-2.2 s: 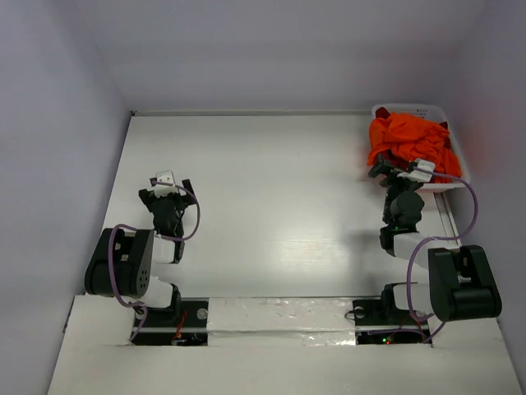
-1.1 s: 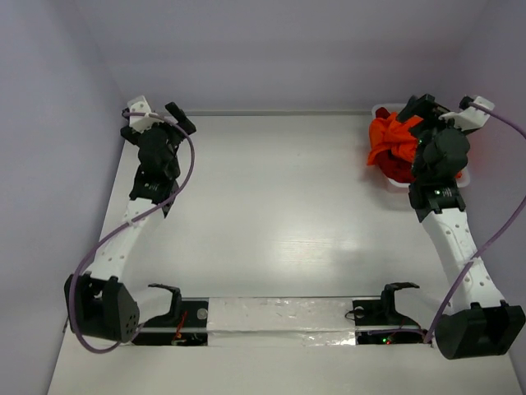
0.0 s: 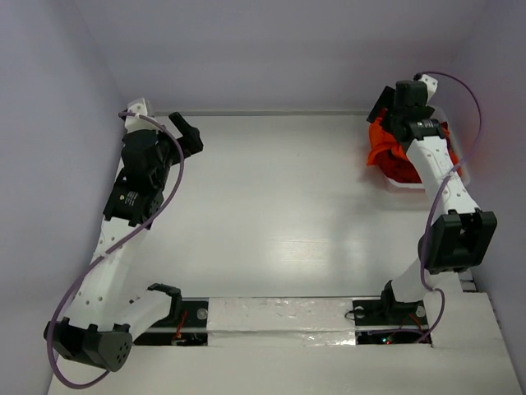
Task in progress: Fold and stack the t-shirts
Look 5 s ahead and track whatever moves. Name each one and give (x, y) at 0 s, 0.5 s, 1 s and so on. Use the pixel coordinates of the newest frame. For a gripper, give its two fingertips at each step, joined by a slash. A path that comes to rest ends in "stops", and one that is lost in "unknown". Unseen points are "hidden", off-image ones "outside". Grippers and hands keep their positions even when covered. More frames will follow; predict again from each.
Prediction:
orange t-shirt: (411, 143) (411, 143) (411, 143) (410, 142) (396, 139) (344, 142) (289, 221) (262, 233) (258, 233) (266, 223) (269, 218)
robot's left gripper: (166, 141)/(196, 129) (161, 139)/(193, 126) (161, 141)/(193, 127) (163, 141)/(194, 128) (174, 148)/(205, 137) (175, 158)/(205, 147) (204, 185)/(230, 180) (179, 195)/(206, 193) (169, 201)/(196, 196) (173, 200)/(200, 195) (178, 203)/(205, 198)
robot's right gripper: (378, 116)/(405, 129) (389, 122)/(408, 131) (390, 137)/(398, 141) (395, 138)/(395, 138) (373, 81)/(373, 81) (337, 90)/(337, 90) (271, 138)/(271, 138) (257, 171)/(257, 171) (250, 174)/(250, 174) (258, 144)/(258, 144) (277, 146)/(277, 146)

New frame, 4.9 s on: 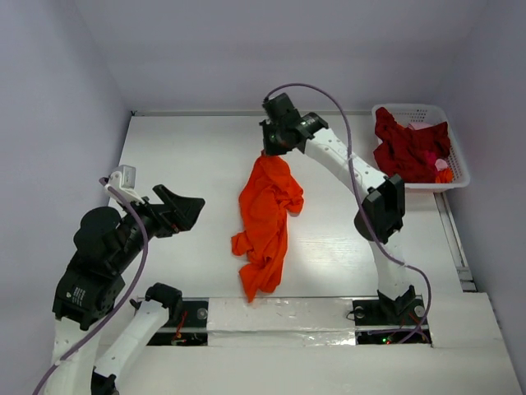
orange t-shirt: (267, 221) (278, 204) (277, 207) (277, 207) (277, 207) (277, 207) (277, 207) (278, 206) (287, 187) (290, 173) (284, 170)
robot's left gripper: (178, 203)/(205, 198) (181, 205)/(208, 200) (182, 206)/(208, 200) (185, 204)/(212, 198) (184, 203)/(210, 197) (181, 203)/(208, 197) (181, 203)/(208, 197) (181, 204)/(208, 198) (186, 221)/(212, 215) (209, 244)/(230, 239) (228, 244)/(243, 240)
robot's right gripper: (268, 153)/(268, 153) (283, 134)/(285, 134) (289, 126)/(316, 126) (306, 195)/(317, 195) (300, 193)/(312, 193) (305, 202)/(316, 202) (308, 199)/(313, 200) (311, 199)/(311, 199) (308, 135)/(308, 135) (310, 95)/(310, 95) (287, 109)/(287, 109)

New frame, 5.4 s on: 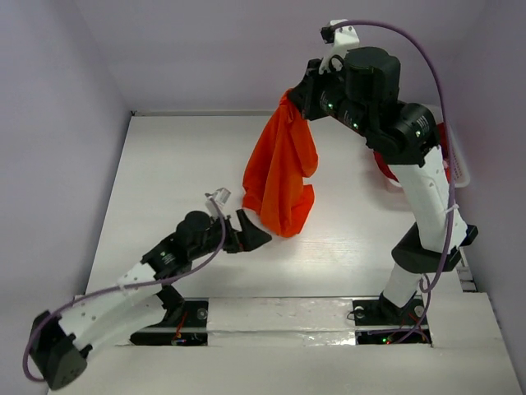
robot's left gripper: (251, 237)/(271, 236) (259, 235)/(284, 232) (253, 238)/(281, 234) (259, 233)/(286, 229) (264, 223)/(293, 217) (257, 218)/(287, 214) (264, 220)/(292, 221) (271, 231)/(299, 235) (273, 226)/(289, 227) (273, 224)/(284, 225) (275, 223)/(280, 223)
robot's right gripper: (288, 92)/(288, 92) (295, 89)/(295, 89) (299, 93)/(299, 93) (295, 99)/(295, 99) (299, 101)/(299, 101) stops

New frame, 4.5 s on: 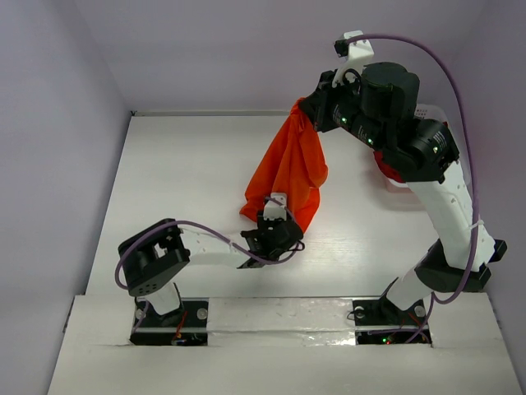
orange t-shirt: (288, 174) (288, 173) (288, 173) (296, 167) (288, 170) (268, 162) (275, 167) (250, 197) (267, 211) (269, 248) (275, 276)
robot's left gripper: (273, 224)/(284, 225) (275, 223)/(280, 223) (276, 222)/(277, 222) (251, 196)/(252, 196) (212, 181)/(213, 181) (161, 165)/(162, 165) (134, 160)/(135, 159) (127, 166)/(128, 165) (128, 182)/(128, 182) (124, 208)/(124, 208) (101, 230)/(101, 230)
robot's right gripper: (300, 100)/(300, 100) (300, 100)/(300, 100) (300, 99)/(300, 99) (318, 91)/(318, 91) (355, 78)/(355, 78) (370, 76)/(370, 76) (409, 97)/(409, 97) (388, 115)/(388, 115) (410, 165)/(410, 165) (418, 217)/(418, 217) (479, 269)/(479, 269)

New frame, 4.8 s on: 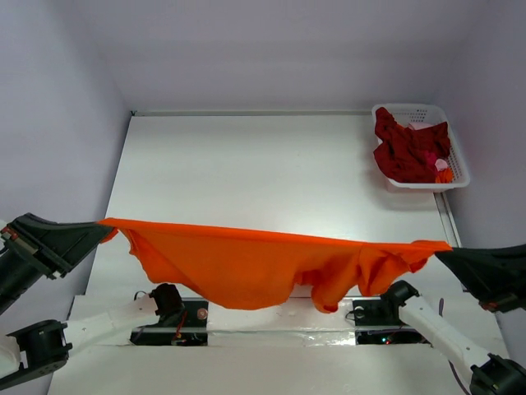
orange t-shirt: (271, 263) (282, 296) (269, 288) (255, 240) (259, 195) (292, 249) (284, 325) (286, 280) (264, 218) (273, 206) (279, 204)
robot's left gripper: (114, 220)/(114, 220) (83, 243)/(82, 244) (84, 224)/(84, 225) (131, 182)/(132, 181) (121, 169)/(121, 168) (140, 210)/(140, 210) (71, 252)/(70, 253) (173, 203)/(173, 202) (153, 182)/(153, 181) (177, 162)/(178, 162) (175, 150)/(177, 149)
robot's right gripper: (442, 240)/(442, 240) (506, 300)/(506, 300) (453, 245)/(453, 245) (381, 166)/(381, 166) (393, 133)/(393, 133) (449, 232)/(449, 232) (478, 295)/(478, 295) (377, 181)/(377, 181) (340, 146)/(340, 146) (353, 137)/(353, 137) (355, 136)/(355, 136)

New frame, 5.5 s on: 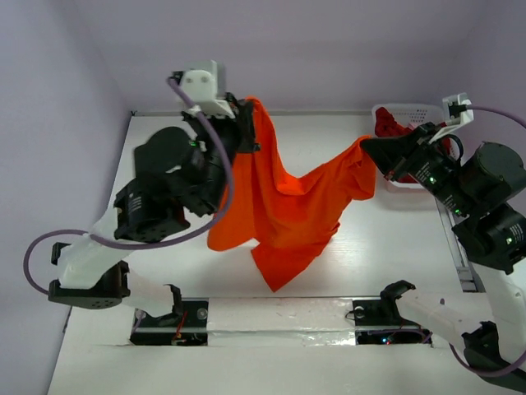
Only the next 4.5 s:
orange t-shirt: (284, 202) (304, 193) (291, 208) (288, 228) (291, 243) (298, 264) (315, 301) (311, 311) (291, 280) (287, 260)
robot's left gripper: (249, 101)/(251, 101) (201, 114)/(202, 114) (183, 148)/(185, 148) (166, 156)/(167, 156) (157, 180)/(159, 180) (161, 193)/(162, 193) (142, 214)/(143, 214) (133, 225)/(134, 226) (145, 192)/(146, 192) (167, 174)/(168, 173)
robot's right gripper: (362, 138)/(362, 138) (368, 140)/(368, 140) (397, 177)/(397, 177) (435, 205)/(435, 205) (442, 248)/(442, 248) (464, 289)/(464, 289) (513, 342)/(513, 342) (518, 355)/(518, 355) (455, 280)/(455, 280) (404, 229)/(404, 229)

